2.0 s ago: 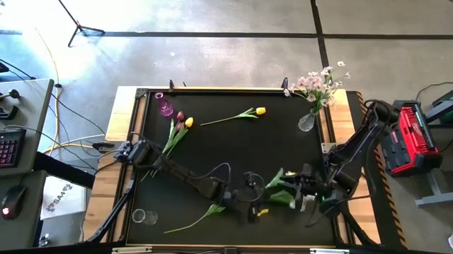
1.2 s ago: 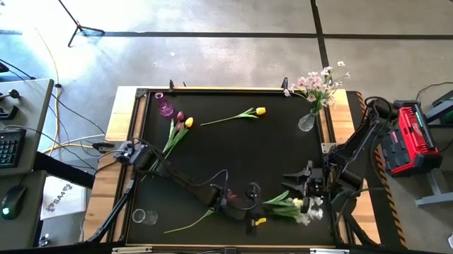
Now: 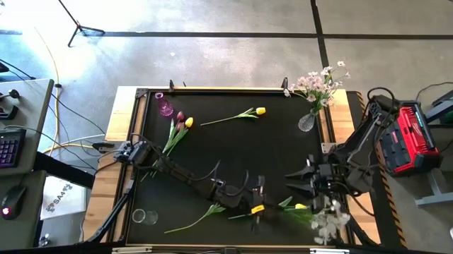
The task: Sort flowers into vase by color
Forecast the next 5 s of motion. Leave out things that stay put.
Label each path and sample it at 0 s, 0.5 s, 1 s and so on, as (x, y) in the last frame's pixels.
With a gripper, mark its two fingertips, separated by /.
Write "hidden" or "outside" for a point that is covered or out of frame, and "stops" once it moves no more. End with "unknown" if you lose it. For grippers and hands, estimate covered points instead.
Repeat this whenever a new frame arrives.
white blossom sprig: (311, 219) (299, 190) (287, 161) (278, 139) (282, 145) (281, 146) (277, 148) (279, 146) (285, 141) (291, 135) (295, 133)
left gripper: (282, 210)/(282, 207) (274, 189)/(274, 186) (265, 168)/(265, 166) (258, 152)/(258, 150) (259, 156)/(259, 154) (258, 161)/(259, 159) (259, 163)/(260, 160) (259, 162)/(260, 157) (259, 160)/(259, 154) (259, 157)/(259, 151) (258, 156)/(258, 148)
right gripper: (285, 185)/(284, 176) (280, 180)/(282, 172) (276, 174)/(279, 168) (273, 171)/(277, 165) (272, 174)/(272, 167) (266, 172)/(268, 164) (266, 165)/(269, 161) (273, 158)/(275, 157) (281, 153)/(283, 151) (289, 147)/(291, 145) (295, 144)/(297, 142)

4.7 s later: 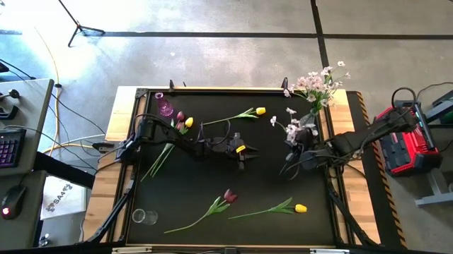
white blossom sprig: (294, 133) (295, 132) (297, 133) (300, 132) (309, 119) (323, 104) (332, 95) (332, 92) (326, 92) (319, 93) (319, 92)
right gripper: (292, 145)/(294, 143) (296, 143)/(298, 141) (299, 143)/(301, 142) (302, 141)/(304, 140) (307, 128)/(309, 126) (317, 112)/(319, 111) (324, 105)/(326, 104) (324, 103)/(326, 101) (320, 103)/(322, 101) stops

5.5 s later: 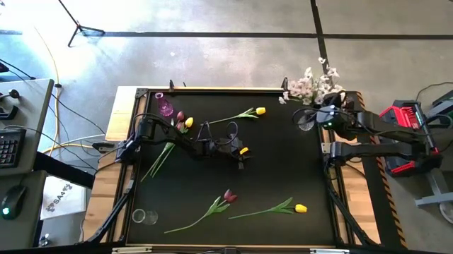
left gripper: (253, 157)/(253, 150) (252, 157)/(251, 150) (252, 155)/(251, 148) (252, 154)/(251, 147) (252, 153)/(251, 146) (251, 153)/(250, 145) (251, 152)/(250, 145) (249, 156)/(248, 149) (244, 159)/(243, 152) (238, 161)/(238, 154) (236, 165)/(236, 158)
right gripper: (323, 99)/(325, 97) (326, 107)/(334, 101) (323, 115)/(340, 104) (324, 123)/(342, 108) (333, 125)/(334, 103) (336, 129)/(331, 105) (325, 120)/(325, 109) (301, 139)/(302, 132) (291, 154)/(291, 147) (284, 166)/(284, 159) (277, 170)/(278, 164)

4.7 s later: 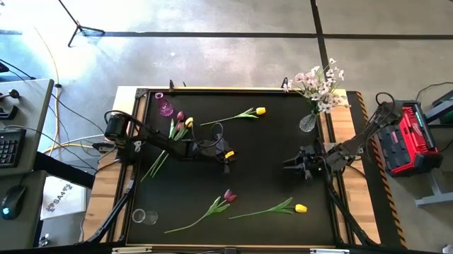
yellow tulip: (272, 210) (272, 210) (272, 210) (272, 210) (272, 210) (272, 210) (272, 210) (272, 210) (272, 210) (272, 210) (265, 198)
left gripper: (236, 162)/(236, 155) (236, 161)/(236, 154) (235, 139)/(234, 132) (237, 124)/(235, 117) (235, 119)/(233, 111) (230, 121)/(228, 115) (234, 133)/(233, 127) (242, 153)/(243, 145) (246, 176)/(248, 168) (250, 200)/(254, 191) (252, 195)/(256, 185)
right gripper: (282, 169)/(282, 162) (273, 169)/(275, 163) (265, 164)/(269, 158) (260, 167)/(263, 162) (258, 169)/(261, 163) (259, 171)/(263, 165) (263, 180)/(265, 173) (268, 192)/(269, 185) (271, 200)/(272, 195) (275, 208)/(275, 205) (271, 198)/(271, 195)

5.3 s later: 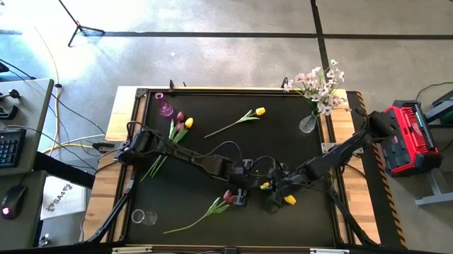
yellow tulip: (261, 191) (259, 187) (259, 185) (258, 184) (260, 176) (258, 162) (242, 136) (210, 102) (177, 81) (153, 71) (150, 69)
left gripper: (253, 192)/(257, 182) (255, 190)/(258, 181) (256, 187)/(258, 181) (257, 184)/(258, 182) (259, 176)/(259, 174) (255, 161)/(255, 159) (238, 137)/(237, 135) (212, 104)/(211, 103) (181, 82)/(179, 81) (156, 71)/(154, 70) (152, 69)/(149, 69)
right gripper: (268, 193)/(269, 190) (268, 189)/(268, 186) (268, 186)/(269, 184) (268, 186)/(269, 181) (268, 174)/(270, 167) (271, 165)/(273, 158) (273, 166)/(275, 160) (269, 167)/(272, 161) (268, 169)/(271, 162) (267, 166)/(270, 160) (265, 165)/(269, 159)

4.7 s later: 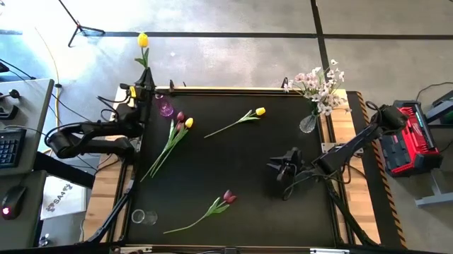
yellow tulip: (147, 68) (152, 69) (156, 72) (157, 78) stops
left gripper: (149, 68)/(147, 68) (154, 70)/(151, 70) (159, 73)/(155, 72) (163, 79)/(154, 77) (173, 103)/(171, 98) (194, 118)/(196, 110) (220, 120)/(219, 112) (230, 121)/(228, 113) (231, 122)/(227, 114) (232, 123)/(228, 116) (234, 125)/(230, 117)
right gripper: (266, 164)/(269, 158) (265, 165)/(268, 159) (264, 166)/(268, 160) (264, 167)/(268, 161) (264, 168)/(267, 161) (265, 171)/(268, 165) (267, 175)/(270, 169) stops

